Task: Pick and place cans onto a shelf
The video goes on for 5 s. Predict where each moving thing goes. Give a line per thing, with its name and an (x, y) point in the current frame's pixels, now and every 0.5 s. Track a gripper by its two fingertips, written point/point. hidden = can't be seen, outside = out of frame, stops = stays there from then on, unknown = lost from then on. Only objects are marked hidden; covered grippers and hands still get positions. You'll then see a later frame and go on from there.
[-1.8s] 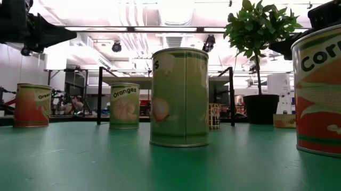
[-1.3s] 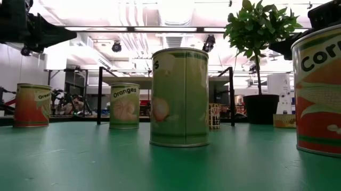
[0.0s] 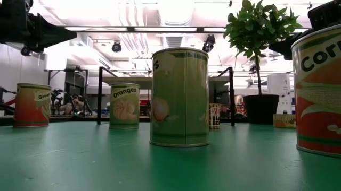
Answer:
robot's left gripper: (75, 34)/(75, 34) (72, 20)/(72, 20) (68, 2)/(68, 2) outside stops
robot's right gripper: (268, 58)/(268, 58) (267, 53)/(267, 53) (262, 40)/(262, 40) (259, 27)/(259, 27) (243, 23)/(243, 23) (208, 20)/(208, 20) (166, 25)/(166, 25) (138, 54)/(138, 54) (134, 64)/(134, 64) (133, 64)/(143, 69) (131, 77)/(143, 80)

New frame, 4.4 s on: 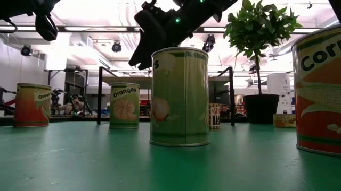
green oranges can: (125, 106) (125, 106) (125, 106) (123, 106) (121, 68) (128, 52) (141, 57) (154, 62) (154, 62) (155, 63) hidden
robot's right gripper: (132, 63)/(140, 67) (132, 71)/(144, 75) (124, 95)/(138, 95) (119, 92)/(132, 92) (117, 63)/(128, 70) (140, 34)/(150, 41) (147, 51)/(158, 55) (147, 35)/(159, 41) (154, 43)/(159, 45) (152, 59)/(152, 59) (158, 63)/(158, 63)

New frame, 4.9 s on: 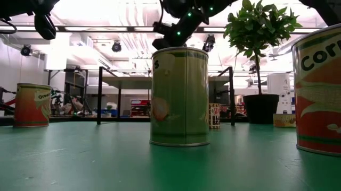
orange-red green beans can: (32, 105) (32, 105) (32, 105) (32, 105) (32, 105) (32, 105) (32, 105) (32, 105) (32, 105) (40, 105) (45, 105)
robot's left gripper: outside outside outside outside (42, 55)/(42, 55) (54, 60)/(54, 60) (49, 73)/(50, 73) (35, 79)/(54, 78) (33, 84)/(54, 85) (52, 91)/(72, 91) (49, 78)/(67, 81)
robot's right gripper: (158, 63)/(158, 63) (160, 63)/(160, 63) (153, 43)/(153, 43) (171, 14)/(171, 14) outside (193, 1)/(193, 1) (198, 11)/(198, 11) (198, 14)/(198, 14) stops

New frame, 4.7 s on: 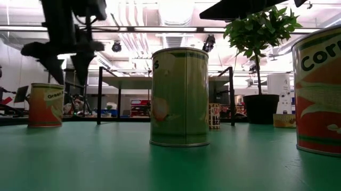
orange-red green beans can: (46, 105) (45, 105) (44, 105) (51, 103) (78, 77) (121, 43) (150, 46) (158, 59) (158, 62) stops
robot's left gripper: (65, 87)/(84, 85) (44, 82)/(64, 86) (41, 84)/(62, 88) (45, 94)/(64, 97) (74, 71)/(86, 69) (127, 24)/(132, 17) (154, 41)/(156, 37) (161, 50)/(163, 48) (162, 46)/(165, 45) (158, 17)/(157, 11) (147, 34)/(147, 33)
robot's right gripper: (199, 16)/(199, 16) (200, 18)/(200, 18) (200, 19)/(200, 19) (200, 19)/(200, 19) (200, 19)/(200, 19) (207, 19)/(207, 19) (212, 23)/(212, 23) (212, 23)/(212, 23) (212, 23)/(212, 23) (214, 28)/(214, 28) (211, 34)/(211, 34)

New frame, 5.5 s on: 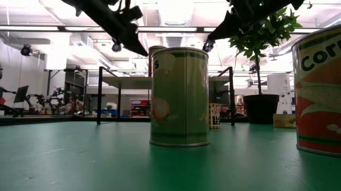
orange-red corn can: (336, 91) (336, 91) (336, 91) (336, 91) (336, 91) (336, 91) (336, 91) (336, 91) (324, 93) (304, 97) (303, 98)
robot's left gripper: (148, 55)/(148, 55) (150, 59)/(150, 59) (156, 55)/(156, 55) (154, 55)/(154, 55) (152, 56)/(152, 56) (154, 40)/(154, 40) outside outside outside outside outside
robot's right gripper: (207, 38)/(207, 38) (207, 40)/(207, 40) (207, 40)/(207, 40) (207, 41)/(207, 41) (208, 44)/(208, 44) (210, 33)/(210, 33) (248, 21)/(248, 21) outside (340, 55)/(340, 55) (330, 19)/(330, 19) outside

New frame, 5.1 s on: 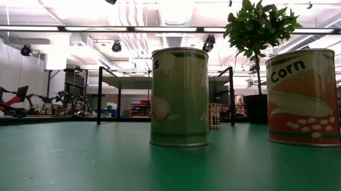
orange-red corn can: (303, 98) (303, 98) (296, 98) (285, 99) (264, 80) (233, 46) (201, 12) hidden hidden hidden hidden
robot's right gripper: outside outside/(337, 95) (320, 104)/(298, 104) (294, 91)/(278, 94) (291, 81)/(278, 86) outside/(252, 14) outside (189, 33)/(192, 37) (183, 57)/(187, 59) (185, 54)/(191, 55) (186, 28)/(188, 32)

